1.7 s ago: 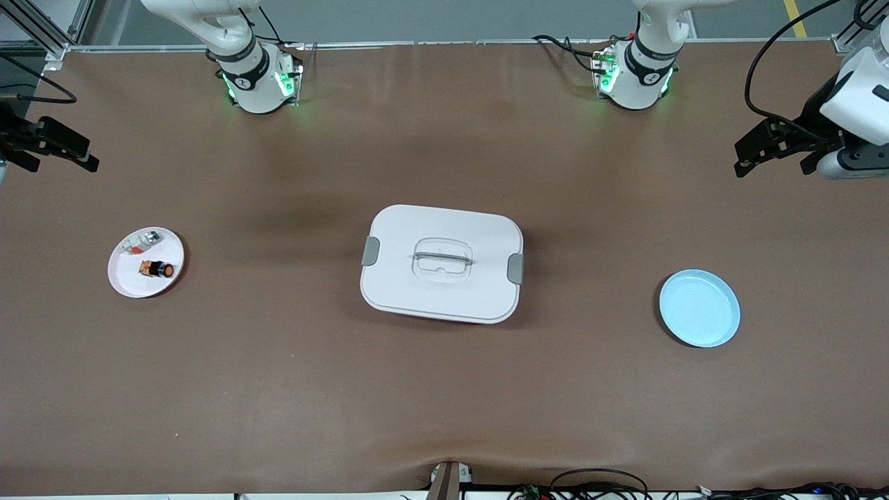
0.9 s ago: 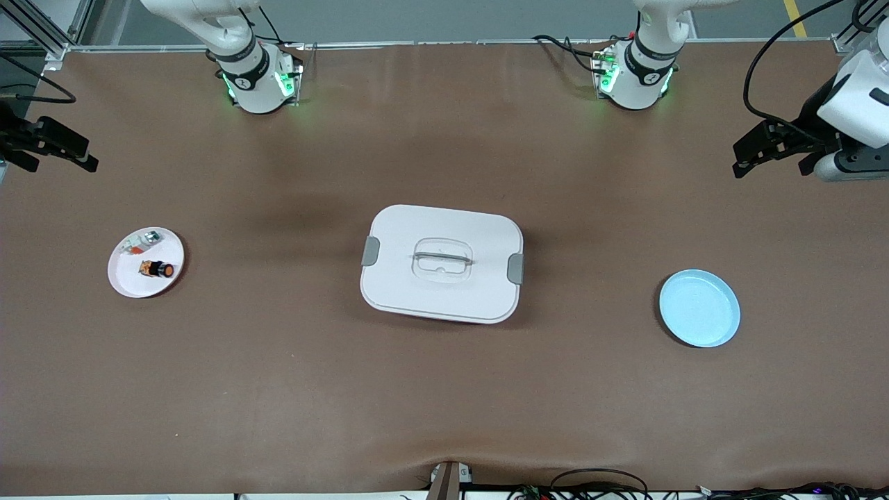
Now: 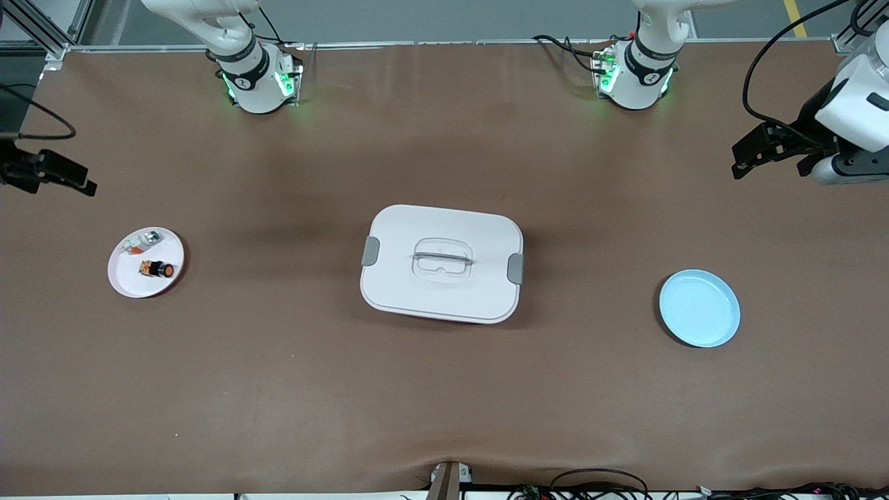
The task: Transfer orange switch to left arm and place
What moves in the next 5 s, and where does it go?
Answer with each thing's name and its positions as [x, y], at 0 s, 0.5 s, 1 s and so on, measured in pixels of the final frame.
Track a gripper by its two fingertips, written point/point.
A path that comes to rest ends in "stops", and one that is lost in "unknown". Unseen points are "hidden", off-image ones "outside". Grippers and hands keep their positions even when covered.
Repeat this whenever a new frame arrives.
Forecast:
orange and black switch: [157, 269] [157, 269] [157, 269] [157, 269] [157, 269] [157, 269] [157, 268] [155, 261] [153, 255] [196, 239] [260, 229]
robot's left gripper: [737, 174]/[796, 172] [735, 174]/[795, 172] [735, 174]/[794, 172] [734, 174]/[794, 172] [734, 173]/[793, 171] [734, 173]/[793, 171] [734, 173]/[793, 171] [734, 173]/[793, 171] [733, 173]/[793, 171] [723, 171]/[782, 170] [660, 162]/[716, 171]
robot's right gripper: [39, 188]/[92, 191] [55, 227]/[99, 232] [98, 248]/[136, 252] [117, 261]/[153, 264] [128, 264]/[162, 268] [132, 266]/[165, 270] [138, 268]/[167, 272] [140, 268]/[165, 271] [126, 251]/[151, 257] [185, 231]/[207, 246] [255, 221]/[274, 244]

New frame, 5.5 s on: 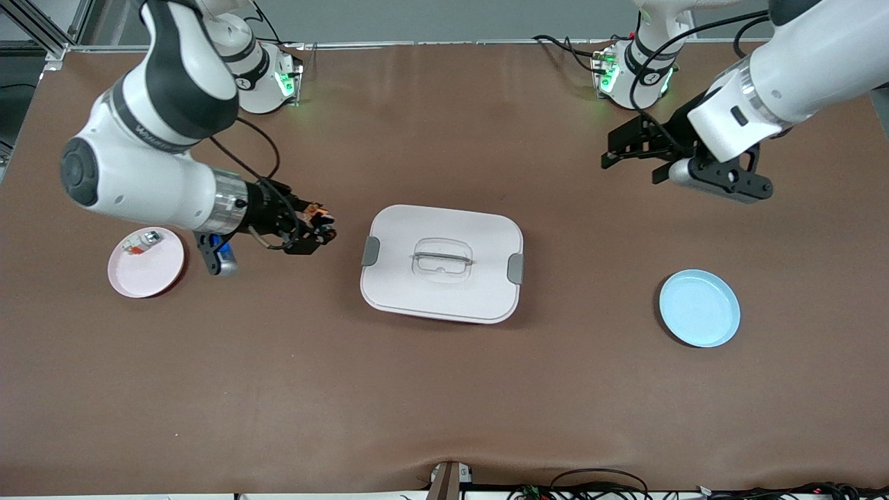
orange and black switch: [318, 221] [370, 218] [412, 218] [436, 222] [461, 225] [470, 229] [472, 233] [479, 246] [498, 262] [547, 274] [619, 280]
robot's left gripper: [605, 163]/[651, 177] [536, 174]/[577, 183] [488, 190]/[522, 197] [473, 202]/[498, 207] [475, 221]/[498, 229] [462, 232]/[484, 242] [457, 232]/[476, 240] [461, 236]/[474, 242] [482, 251]/[497, 259] [539, 261]/[554, 268] [616, 267]/[629, 279]
robot's right gripper: [311, 210]/[327, 237] [369, 205]/[381, 237] [415, 213]/[422, 248] [443, 217]/[448, 253] [466, 224]/[469, 261] [471, 221]/[472, 259] [473, 221]/[474, 259] [474, 222]/[474, 260] [470, 219]/[470, 269] [403, 225]/[415, 274] [297, 226]/[330, 259]

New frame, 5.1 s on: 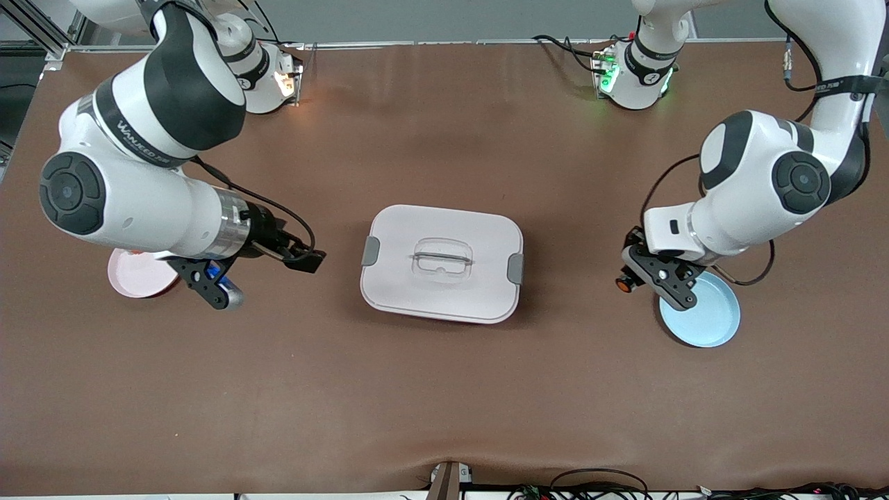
orange and black switch: [629, 281] [673, 294] [686, 298] [698, 301] [700, 305] stops
robot's left gripper: [624, 269]/[637, 281] [673, 285]/[681, 300] [694, 298]/[698, 312] [702, 296]/[704, 310] [700, 298]/[702, 311] [701, 302]/[704, 318] [715, 300]/[726, 336] [722, 294]/[751, 330] [736, 287]/[779, 318] [735, 276]/[785, 294] [723, 256]/[778, 262]
robot's right gripper: [286, 226]/[323, 256] [210, 231]/[257, 247] [143, 218]/[196, 223] [122, 217]/[173, 219] [115, 212]/[166, 211] [85, 203]/[137, 205] [51, 179]/[105, 184] [47, 186]/[102, 190] [46, 186]/[102, 189] [49, 177]/[105, 180] [60, 162]/[114, 168]

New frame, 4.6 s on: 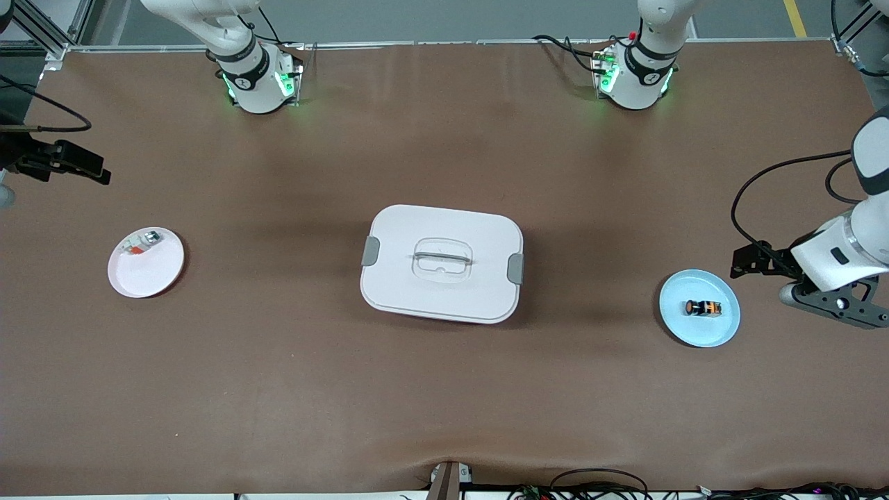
robot's left gripper: [734, 274]/[785, 290] [720, 254]/[775, 259] [741, 230]/[802, 233] [742, 176]/[805, 178] [738, 151]/[801, 152] [748, 147]/[811, 147] [740, 148]/[802, 149] stops
robot's right gripper: [51, 176]/[106, 179] [58, 162]/[113, 168] [48, 160]/[103, 166] [45, 159]/[101, 165] [41, 161]/[97, 167] stops

